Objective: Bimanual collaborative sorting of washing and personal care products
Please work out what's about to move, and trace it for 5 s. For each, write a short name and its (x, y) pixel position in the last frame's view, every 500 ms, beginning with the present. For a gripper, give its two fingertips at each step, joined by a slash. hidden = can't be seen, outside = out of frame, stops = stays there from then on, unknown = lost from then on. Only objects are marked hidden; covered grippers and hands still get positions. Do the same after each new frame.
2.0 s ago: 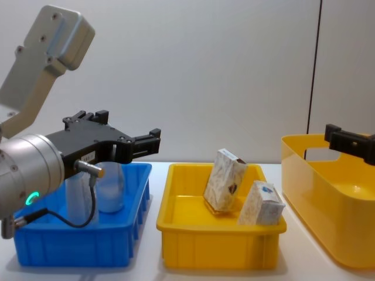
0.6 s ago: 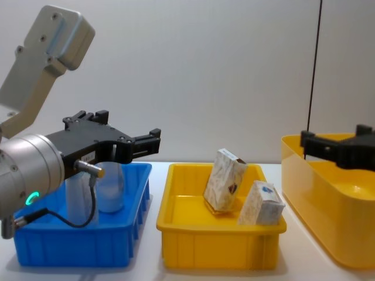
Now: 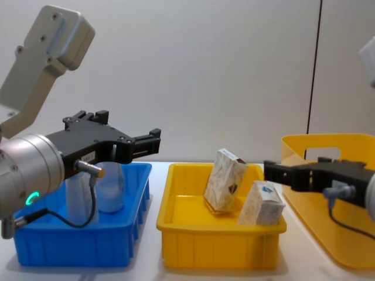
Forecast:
white carton with blue logo: (258, 213) (258, 213) (258, 213) (258, 213) (252, 213) (247, 209) (246, 190) (266, 153) (312, 118) (359, 118) (366, 142)
right gripper: (268, 170)/(322, 166) (250, 185)/(303, 182) (240, 191)/(290, 190) (232, 196)/(280, 196) (232, 199)/(267, 199) (237, 196)/(260, 195) (240, 175)/(262, 175) (259, 136)/(282, 136) (304, 100)/(327, 98) (349, 96)/(370, 95) (358, 111)/(374, 110)

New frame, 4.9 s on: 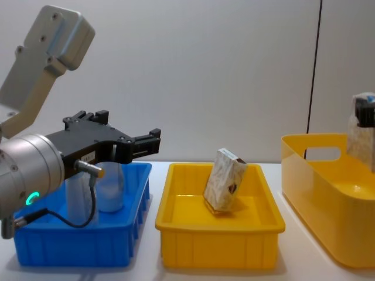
white carton with blue logo: (369, 132) (358, 182) (353, 202) stops
left gripper: (104, 117)/(156, 140) (104, 117)/(156, 140) (104, 117)/(156, 140) (102, 117)/(155, 140) (82, 117)/(136, 140) (47, 125)/(103, 144) (41, 138)/(95, 156) (49, 150)/(99, 167) (56, 161)/(102, 176) (65, 168)/(96, 178) (72, 168)/(93, 174)
right gripper: (360, 109)/(374, 108) (351, 118)/(374, 115) (339, 118)/(374, 113) (321, 110)/(369, 102) (308, 103)/(360, 94) (305, 102)/(357, 92) stops

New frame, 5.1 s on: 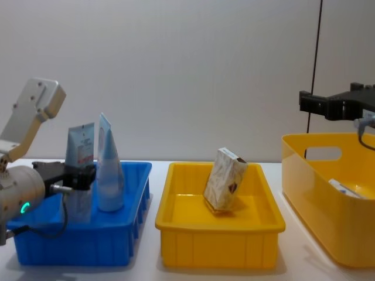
light blue tube with red stripe: (79, 180) (94, 146) (109, 113) (130, 84) (173, 73) (216, 61) (224, 59) (226, 59) stops
left gripper: (74, 168)/(93, 173) (88, 136)/(107, 140) (103, 104)/(122, 107) (123, 76)/(143, 78) (167, 65)/(187, 65) (212, 53)/(230, 52) (220, 51)/(238, 50) (222, 50)/(241, 49) (223, 50)/(242, 49) stops
right gripper: (304, 101)/(356, 91) (304, 101)/(356, 91) (304, 101)/(356, 91) (303, 101)/(355, 91) (301, 101)/(353, 91) (299, 101)/(350, 91) (278, 104)/(326, 93) (256, 108)/(297, 95) (240, 114)/(276, 98) (225, 119)/(258, 101) (213, 121)/(244, 103)

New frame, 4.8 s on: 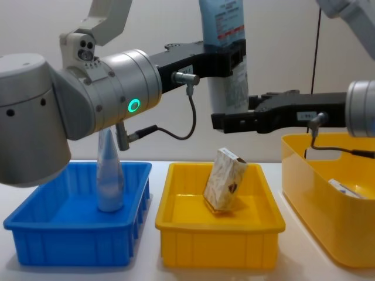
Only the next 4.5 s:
light blue tube with red stripe: (227, 58) (227, 57) (227, 56) (237, 52) (267, 51) (305, 62) (342, 81) (372, 118) (371, 173) (370, 179)
left gripper: (223, 50)/(242, 49) (219, 49)/(247, 49) (215, 48)/(251, 50) (208, 46)/(257, 51) (205, 45)/(260, 52) stops
right gripper: (215, 122)/(248, 103) (211, 119)/(237, 104) (207, 117)/(226, 104) (214, 111)/(232, 100) (241, 106)/(260, 97) (279, 115)/(300, 108) (319, 131)/(341, 125) (352, 146)/(374, 141) (353, 154)/(374, 146) (354, 151)/(374, 143)

